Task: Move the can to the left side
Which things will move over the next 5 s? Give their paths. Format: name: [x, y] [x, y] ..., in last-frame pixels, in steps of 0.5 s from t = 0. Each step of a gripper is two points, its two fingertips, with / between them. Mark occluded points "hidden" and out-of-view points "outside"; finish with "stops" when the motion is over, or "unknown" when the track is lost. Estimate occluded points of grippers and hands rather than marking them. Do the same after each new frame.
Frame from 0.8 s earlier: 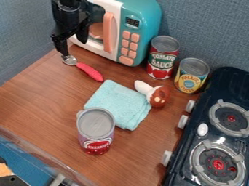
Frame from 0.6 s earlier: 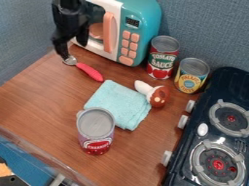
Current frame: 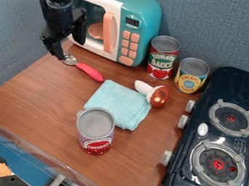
purple and red cherries can: [96, 131] [96, 131] [96, 131] [96, 131] [96, 131] [96, 131] [96, 131] [88, 127] [75, 119] [62, 108] [50, 91]
black robot gripper: [61, 59]/[82, 44] [78, 86]/[102, 66] [92, 129]/[118, 106] [94, 148]/[120, 126] [91, 149]/[117, 128] [93, 148]/[119, 126] [95, 157]/[123, 138] [88, 154]/[116, 136] [77, 142]/[102, 124] [66, 128]/[89, 111] [56, 106]/[76, 90]

